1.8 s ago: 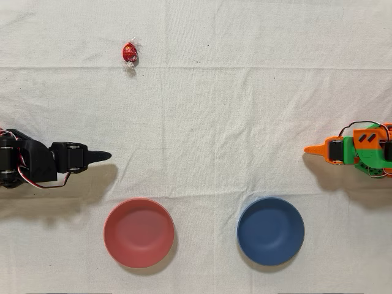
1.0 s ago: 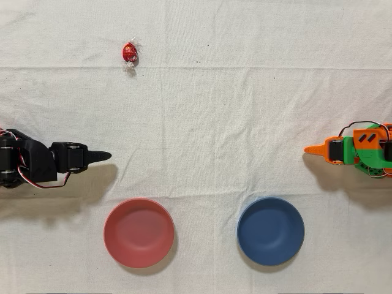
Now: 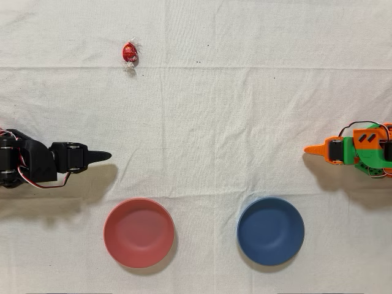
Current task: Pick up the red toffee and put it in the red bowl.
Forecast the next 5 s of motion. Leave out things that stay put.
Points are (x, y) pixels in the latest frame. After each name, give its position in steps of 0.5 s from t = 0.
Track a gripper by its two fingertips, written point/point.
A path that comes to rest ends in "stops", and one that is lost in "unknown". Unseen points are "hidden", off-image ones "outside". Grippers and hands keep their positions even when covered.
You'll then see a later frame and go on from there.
gripper: (109, 155)/(109, 155) (109, 155)/(109, 155) (109, 155)/(109, 155) (107, 156)/(107, 156) (111, 125)/(111, 125) (112, 79)/(112, 79) (110, 56)/(110, 56) (117, 56)/(117, 56) (124, 54)/(133, 37) (123, 57)/(135, 34) (127, 58)/(139, 37)

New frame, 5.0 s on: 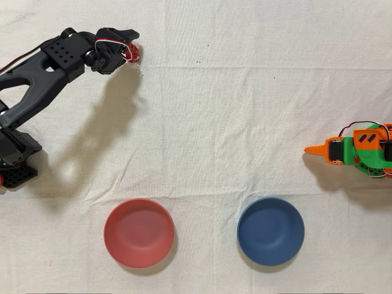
red wrapped toffee: (131, 53) (132, 54) (133, 55) (132, 59) (131, 69) (137, 109) (142, 174) (142, 212) (140, 241) (146, 236) (146, 236)
gripper: (127, 58)/(139, 37) (129, 59)/(141, 39) (133, 62)/(144, 43) (133, 64)/(138, 57) (129, 73)/(134, 66) (137, 105)/(142, 99) (143, 181)/(150, 178) (142, 227)/(150, 227) (138, 244)/(146, 244) (137, 247)/(156, 248) (127, 235)/(127, 235)

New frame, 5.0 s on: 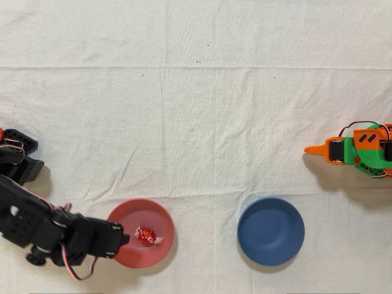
gripper: (127, 235)/(127, 235) (125, 186)/(125, 186) (115, 160)/(115, 160) (109, 158)/(109, 158) stops

